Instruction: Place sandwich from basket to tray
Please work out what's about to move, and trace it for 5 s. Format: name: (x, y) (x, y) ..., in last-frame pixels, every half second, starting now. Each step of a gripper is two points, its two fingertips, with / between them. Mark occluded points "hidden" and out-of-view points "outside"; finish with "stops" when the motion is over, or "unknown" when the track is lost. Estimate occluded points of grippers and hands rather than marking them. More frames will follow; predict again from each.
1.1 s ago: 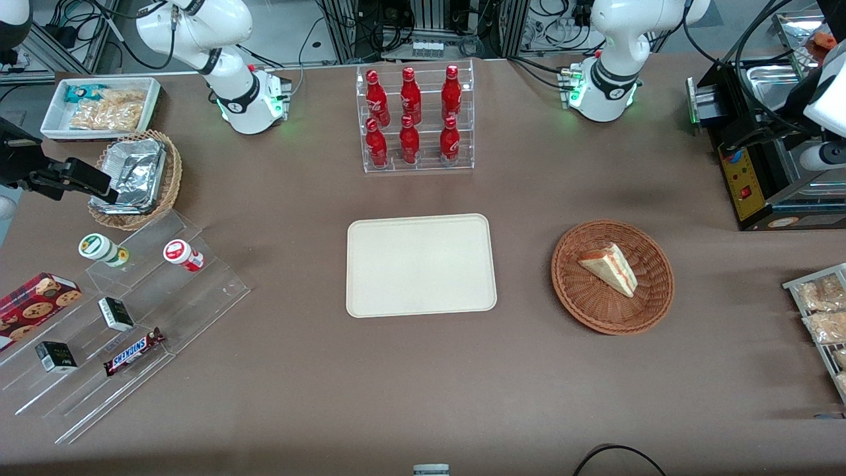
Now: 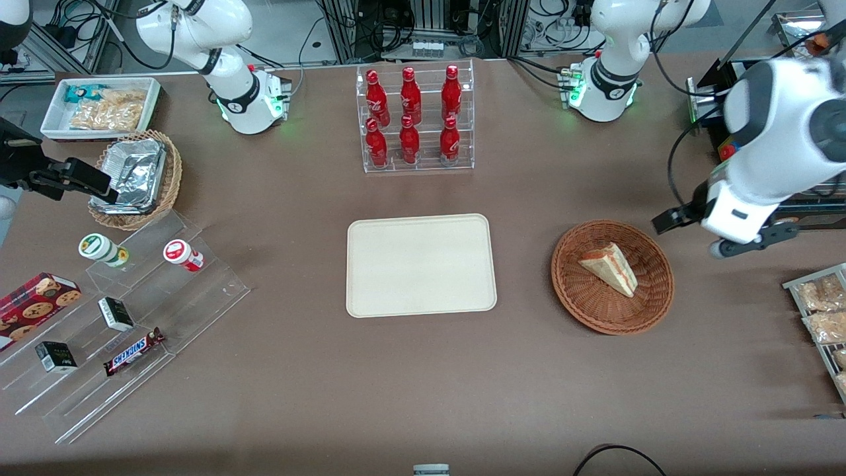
triangular sandwich: (609, 268) (609, 268) (609, 269) (609, 270) (609, 271) (610, 269) (579, 265) (500, 265) (440, 266) (423, 262) (423, 261)
gripper: (660, 229)/(702, 215) (629, 250)/(654, 224) (617, 261)/(636, 233) (604, 270)/(622, 242) (594, 268)/(607, 247) (604, 263)/(608, 257) (578, 245)/(582, 240) (471, 236)/(476, 234) (424, 247)/(429, 246) (420, 242)/(426, 241) (405, 244)/(436, 240)

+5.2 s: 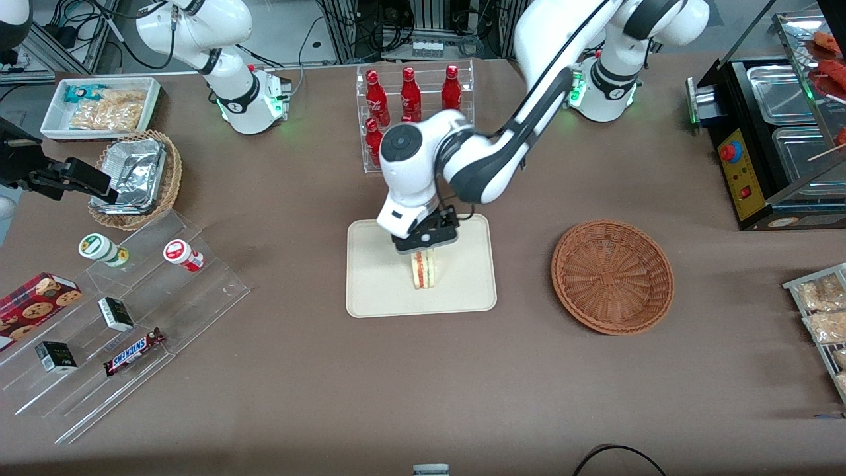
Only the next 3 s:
gripper: (410, 244)/(446, 235) (481, 224)/(519, 199) (588, 192)/(632, 165) (678, 173)/(729, 161) (693, 172)/(745, 165) (702, 160)/(758, 158) (710, 143)/(768, 137)

